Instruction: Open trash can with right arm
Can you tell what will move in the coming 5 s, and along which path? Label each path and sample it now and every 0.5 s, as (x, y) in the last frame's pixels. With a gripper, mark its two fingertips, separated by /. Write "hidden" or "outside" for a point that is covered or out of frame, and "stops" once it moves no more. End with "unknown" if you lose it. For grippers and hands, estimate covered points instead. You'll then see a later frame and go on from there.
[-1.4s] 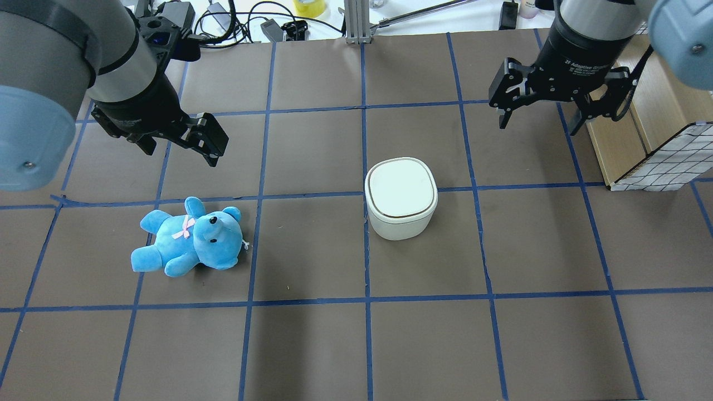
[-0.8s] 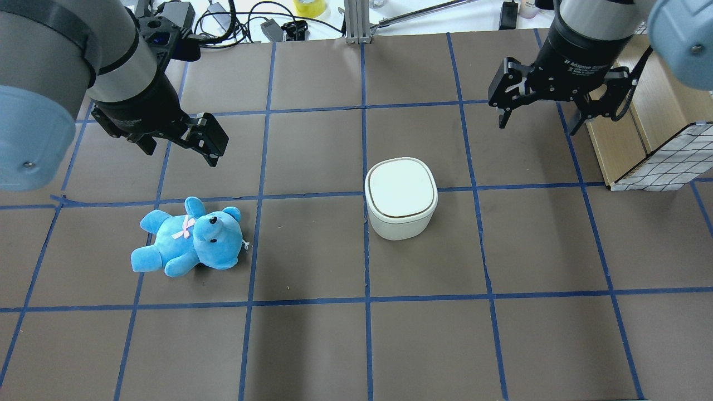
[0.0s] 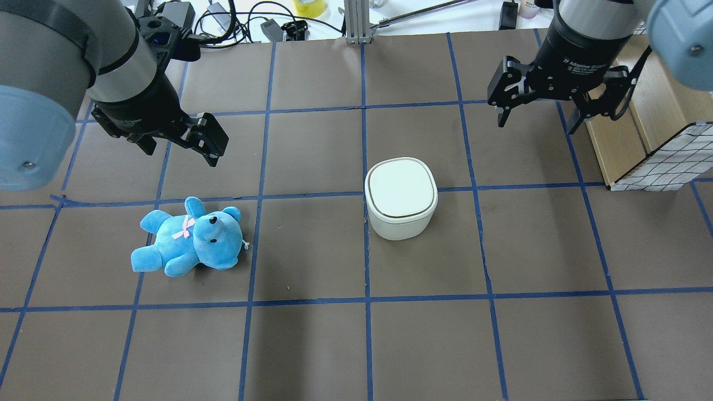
robot's right gripper: (504, 123)/(568, 130) (504, 123)/(565, 130) (506, 124)/(559, 130) (506, 123)/(560, 129) (511, 130)/(538, 133) (507, 135)/(507, 135) (469, 139)/(469, 139) (446, 163)/(446, 163) (435, 174)/(435, 174) (428, 179)/(428, 179) (427, 184)/(427, 184)

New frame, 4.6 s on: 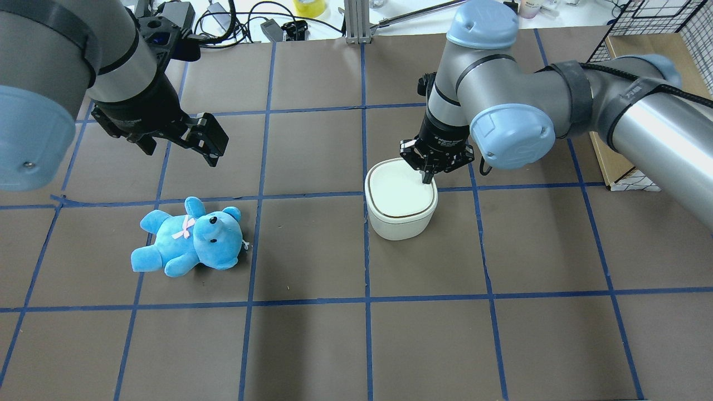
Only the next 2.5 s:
robot's right gripper: (428, 180)/(428, 180) (427, 184)/(427, 184) (429, 167)/(430, 167) (432, 140)/(469, 142) (465, 136)/(521, 138) (494, 144)/(556, 148)

